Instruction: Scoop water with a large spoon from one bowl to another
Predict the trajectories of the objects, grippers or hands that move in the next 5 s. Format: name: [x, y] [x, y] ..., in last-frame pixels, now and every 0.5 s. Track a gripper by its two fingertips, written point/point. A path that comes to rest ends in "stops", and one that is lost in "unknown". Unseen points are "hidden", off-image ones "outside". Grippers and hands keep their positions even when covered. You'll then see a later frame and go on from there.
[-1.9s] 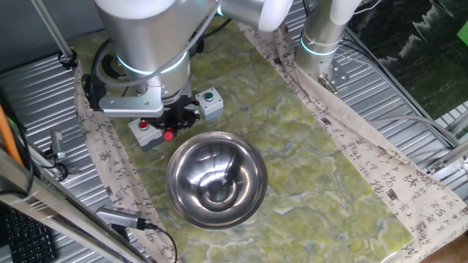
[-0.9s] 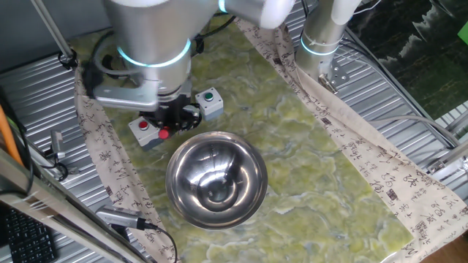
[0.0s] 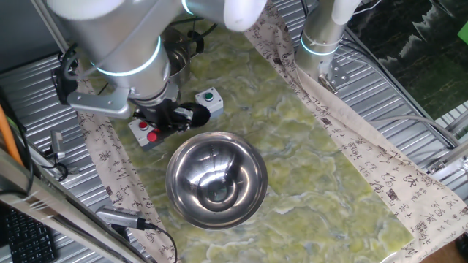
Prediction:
black ladle with red tip: [180, 122] [169, 110] [151, 81] [146, 56] [148, 44] [149, 49] [150, 54] [149, 56] [151, 56] [153, 58] [156, 60]
gripper: [178, 130]/[170, 128] [168, 114]/[160, 113] [148, 83]/[140, 83] [145, 55]/[138, 55] [149, 43]/[142, 44] [151, 53]/[144, 53] [151, 57]/[145, 56] [151, 58]/[144, 58] [151, 60]/[145, 59] [154, 61]/[147, 61] [157, 61]/[150, 61]

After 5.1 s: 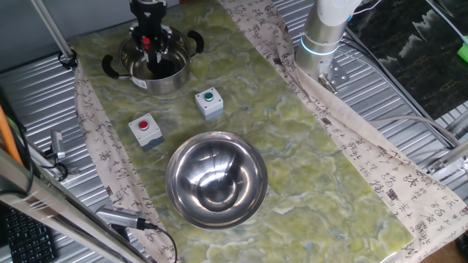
gripper: [158, 62]/[151, 61] [160, 63]/[154, 62] [161, 65]/[155, 64] [162, 66]/[156, 65] [165, 66]/[159, 66] [165, 67]/[159, 66] [165, 67]/[159, 67] [165, 69]/[159, 68] [164, 68]/[158, 68] [162, 70]/[156, 70] [163, 77]/[156, 77]

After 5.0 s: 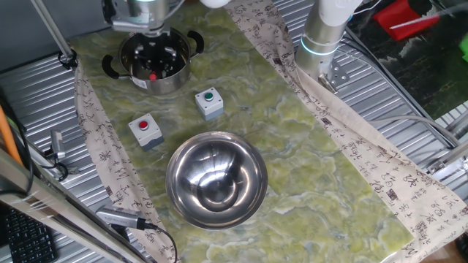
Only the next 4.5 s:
gripper: [163, 77]/[156, 77] [161, 76]/[155, 76] [160, 69]/[154, 69] [159, 67]/[153, 67] [160, 67]/[153, 67] [161, 68]/[152, 68] [166, 67]/[144, 67] [166, 66]/[139, 66] [165, 61]/[145, 58] [165, 63]/[147, 54]

